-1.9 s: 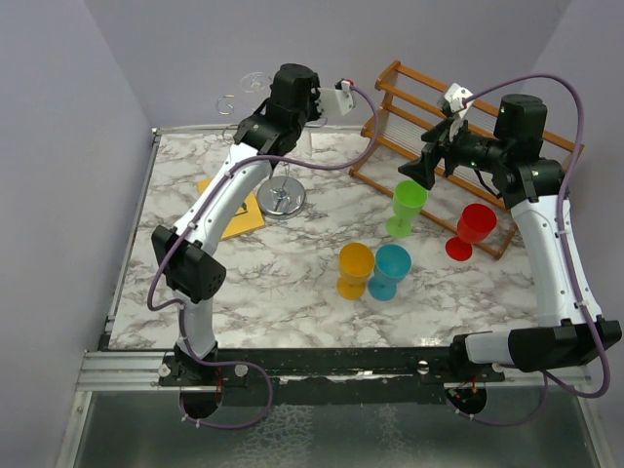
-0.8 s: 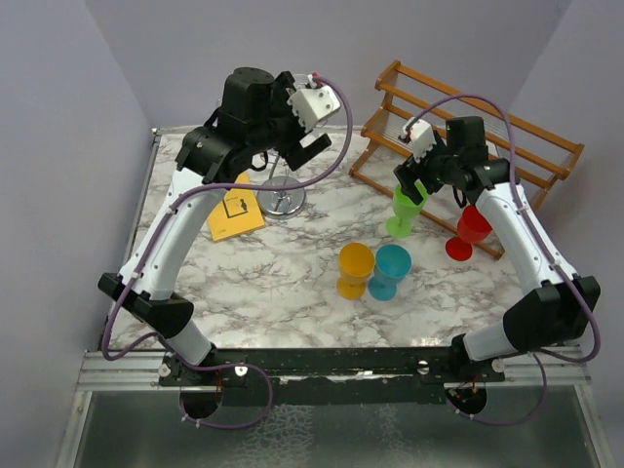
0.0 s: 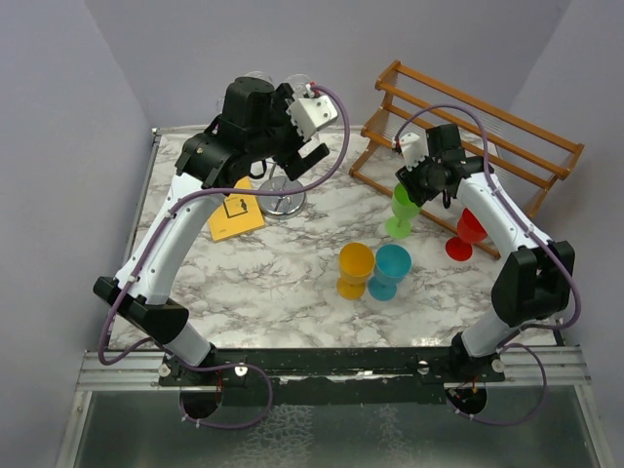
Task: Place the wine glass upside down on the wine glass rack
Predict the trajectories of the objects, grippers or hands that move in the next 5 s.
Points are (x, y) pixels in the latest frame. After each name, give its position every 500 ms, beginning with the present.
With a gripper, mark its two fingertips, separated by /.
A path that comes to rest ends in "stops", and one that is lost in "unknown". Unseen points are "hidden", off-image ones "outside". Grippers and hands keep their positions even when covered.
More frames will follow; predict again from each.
green wine glass: (405, 208) (400, 193) (396, 174) (400, 140) (400, 127) (400, 128) (393, 133) (389, 136) (377, 134) (341, 119) (262, 79)
robot's left gripper: (294, 120)/(316, 158) (294, 120)/(316, 158) (291, 117)/(315, 154) (293, 99)/(325, 131) (301, 88)/(336, 115) (313, 107)/(346, 126) (322, 106)/(352, 120) (335, 125)/(346, 129) (341, 126)/(342, 126) (304, 107)/(305, 107) (227, 70)/(228, 70)
robot's right gripper: (411, 198)/(422, 189) (414, 194)/(416, 192) (405, 157)/(407, 156) (412, 130)/(414, 128) (422, 107)/(424, 105) (429, 109)/(432, 107) (421, 113)/(424, 111) (418, 116)/(420, 114) (416, 119)/(418, 116) (406, 140)/(435, 106) (396, 179)/(422, 147)

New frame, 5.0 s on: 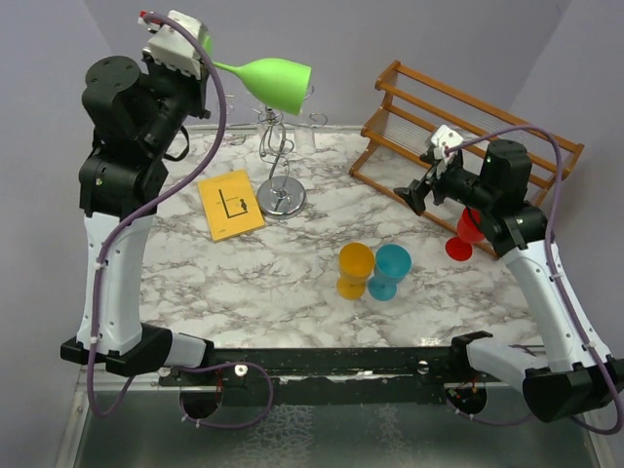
green wine glass: (261, 79) (190, 70) (163, 101) (187, 118) (220, 132) (236, 135) (241, 133) (241, 127) (239, 119) (234, 118) (230, 119)
robot's left gripper: (206, 64)/(208, 64) (131, 61)/(132, 61) (127, 86)/(128, 87) (171, 97)/(171, 98) (209, 97)/(210, 97) (228, 101)/(228, 102) (234, 101)/(234, 102) (236, 94)/(236, 95) (234, 87)/(234, 88) (230, 91)/(230, 92) (223, 92)/(223, 93)
robot's right gripper: (394, 188)/(419, 156) (391, 203)/(414, 171) (390, 203)/(412, 171) (389, 205)/(412, 173) stops

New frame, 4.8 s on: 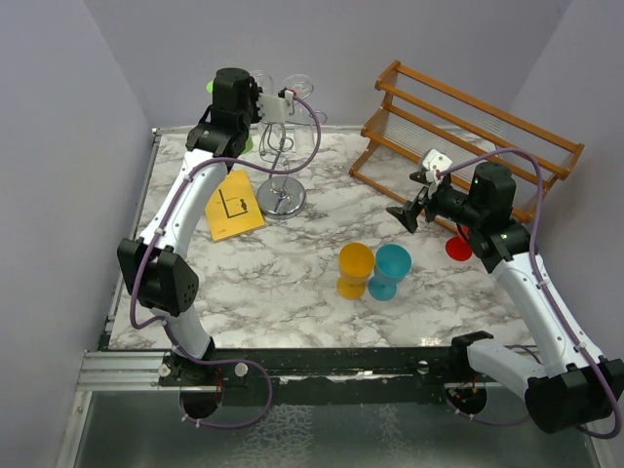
green wine glass: (231, 118) (228, 122) (230, 127) (235, 134) stops
robot's left gripper: (224, 91)/(224, 91) (220, 94)/(220, 94) (221, 99)/(221, 100) (227, 106)/(227, 107) (230, 106)/(230, 107) (230, 107)/(230, 109) (231, 107)/(232, 110) (234, 108)/(236, 115) (235, 98)/(240, 116) (240, 94)/(246, 117) (246, 95)/(255, 119)

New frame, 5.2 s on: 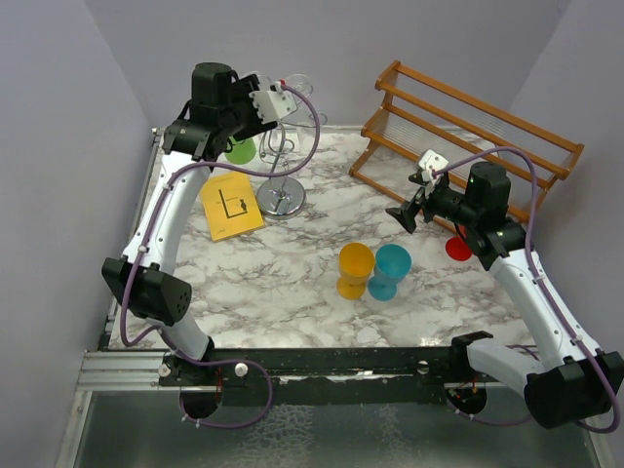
blue wine glass: (390, 271) (390, 271) (390, 271) (390, 271) (402, 252) (405, 206) (389, 158) (377, 129) (366, 129) (358, 134) (357, 136)
robot's left gripper: (243, 93)/(254, 117) (205, 71)/(236, 107) (201, 79)/(235, 113) (197, 88)/(231, 121) (197, 90)/(230, 123) (200, 87)/(239, 115) (237, 91)/(274, 113) (258, 98)/(291, 112) (283, 112)/(307, 122) (302, 127)/(313, 132) (311, 131)/(314, 132)
robot's right gripper: (387, 208)/(409, 177) (396, 207)/(417, 175) (399, 250)/(410, 220) (395, 257)/(402, 240) (408, 241)/(409, 240) (417, 188)/(418, 186) (405, 141)/(407, 139) (401, 112)/(403, 110) (393, 112)/(395, 110) (386, 117)/(388, 115) (385, 117)/(387, 115)

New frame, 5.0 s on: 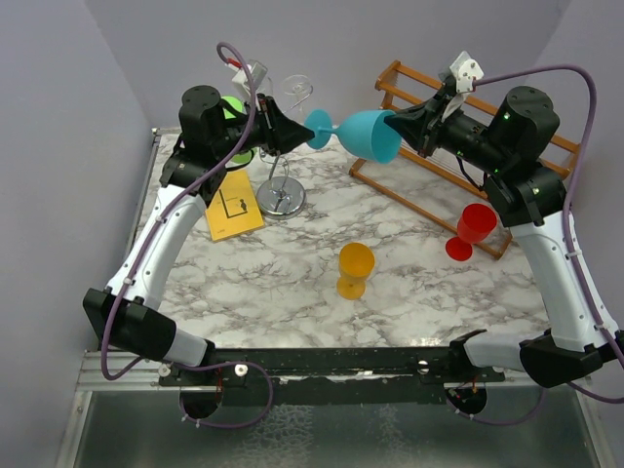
blue wine glass: (357, 136) (354, 139) (336, 131) (318, 119) (298, 121) (278, 148) (261, 173) (260, 172) (259, 168) (256, 159) (249, 155)
robot's left gripper: (311, 131)/(314, 132) (314, 135)/(314, 135) (295, 124)/(295, 125) (271, 105)/(272, 105) (250, 96)/(251, 97) (238, 120)/(239, 121) (225, 135)/(226, 136) (238, 138)/(238, 139) (249, 135)/(249, 136) (245, 125)/(245, 126) (238, 123)/(238, 124)
robot's right gripper: (385, 117)/(387, 115) (382, 122)/(385, 119) (378, 140)/(406, 105) (385, 149)/(416, 109) (377, 182)/(401, 146) (372, 205)/(394, 171) stops

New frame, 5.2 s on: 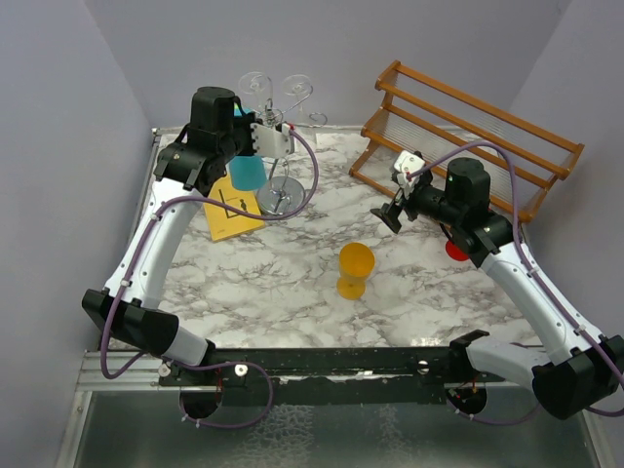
blue wine glass: (246, 153) (240, 153) (236, 160) (239, 166) (243, 167) (245, 168) (239, 168) (242, 159) stops
robot's left gripper: (234, 122)/(234, 123) (227, 124)/(227, 124) (223, 133)/(223, 134) (228, 137)/(228, 138) (236, 137)/(236, 138) (239, 138)/(239, 140) (242, 138)/(242, 145) (244, 145)/(245, 159) (248, 141)/(249, 167) (258, 124)/(271, 168) (243, 110)/(274, 145)
robot's right gripper: (371, 209)/(392, 175) (371, 209)/(392, 175) (371, 209)/(392, 175) (371, 209)/(391, 175) (370, 210)/(391, 175) (370, 210)/(391, 176) (370, 211)/(391, 176) (370, 211)/(391, 176) (370, 211)/(390, 176) (366, 219)/(379, 184) (362, 251)/(366, 222)

